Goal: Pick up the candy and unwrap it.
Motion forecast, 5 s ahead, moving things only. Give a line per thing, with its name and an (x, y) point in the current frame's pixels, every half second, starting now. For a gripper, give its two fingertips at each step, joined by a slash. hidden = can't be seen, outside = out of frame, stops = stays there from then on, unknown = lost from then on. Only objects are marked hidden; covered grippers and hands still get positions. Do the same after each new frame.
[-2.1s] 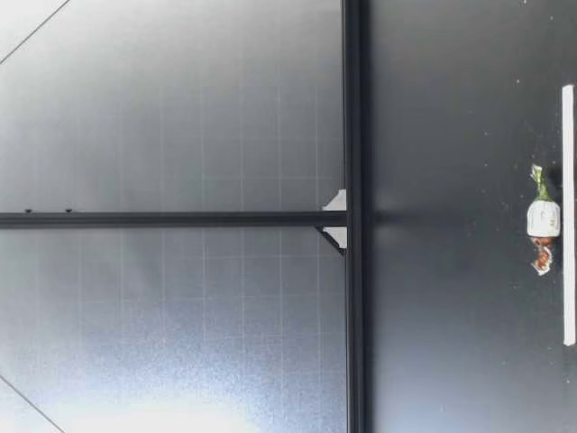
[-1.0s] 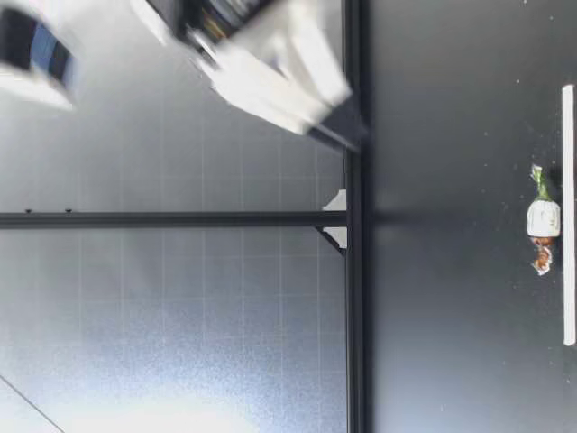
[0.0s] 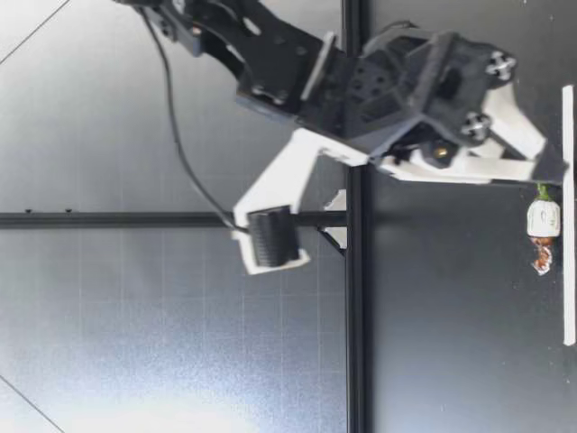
wrapped candy: (543, 219) (535, 217) (380, 229) (263, 240) (206, 258) (206, 259) (213, 255) (201, 258) (204, 250) (207, 242) (205, 236)
robot's left gripper: outside outside outside (183, 374)/(207, 406) (172, 324)/(202, 346) (187, 300)/(215, 316) (208, 302)/(208, 302) (192, 324)/(192, 324) (191, 322)/(191, 322) (195, 313)/(195, 313) (198, 304)/(198, 304)
robot's right gripper: (542, 178)/(494, 178) (521, 170)/(518, 170) (369, 180)/(369, 180) (241, 188)/(240, 188) (207, 204)/(207, 204) (212, 202)/(212, 202) (214, 200)/(214, 200) (214, 178)/(214, 178) (206, 167)/(206, 167) (201, 168)/(201, 168) (191, 185)/(191, 185)

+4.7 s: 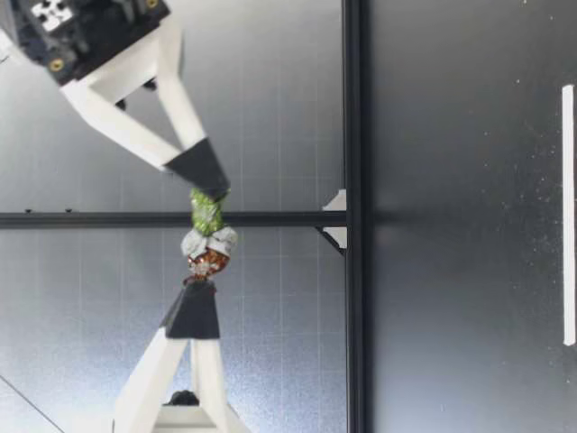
wrapped candy: (208, 239) (202, 234) (198, 230) (202, 231) (211, 231) (220, 231) (224, 231) (223, 231) (221, 232) (221, 236) (245, 238)
robot's left gripper: (195, 302)/(195, 302) (195, 311)/(195, 311) (188, 298)/(188, 298) (192, 295)/(192, 295) (205, 301)/(205, 301) (201, 302)/(201, 302) (202, 302)/(202, 302) (201, 301)/(201, 301) (220, 309)/(220, 309) (218, 304)/(218, 304) (233, 304)/(233, 304)
robot's right gripper: (194, 186)/(194, 186) (190, 162)/(190, 162) (184, 176)/(184, 176) (183, 182)/(184, 182) (159, 187)/(170, 185) (156, 200)/(144, 202) (190, 222)/(171, 222) (210, 227)/(195, 227) (195, 228)/(191, 229) (205, 227)/(187, 232) (210, 232)/(173, 239)

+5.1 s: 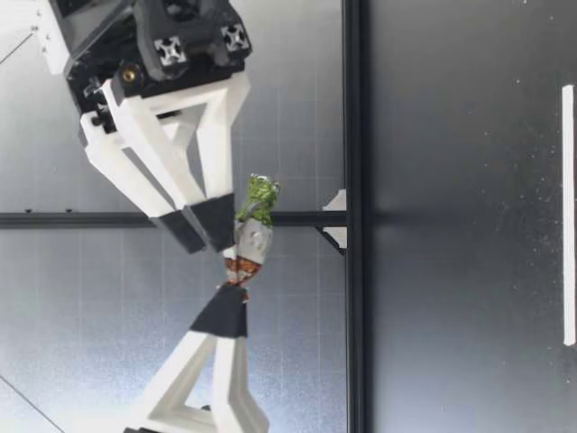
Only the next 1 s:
wrapped candy: (251, 238) (245, 238) (231, 241)
robot's right gripper: (208, 233)/(172, 239) (218, 231)/(193, 234) (179, 230)/(178, 230)

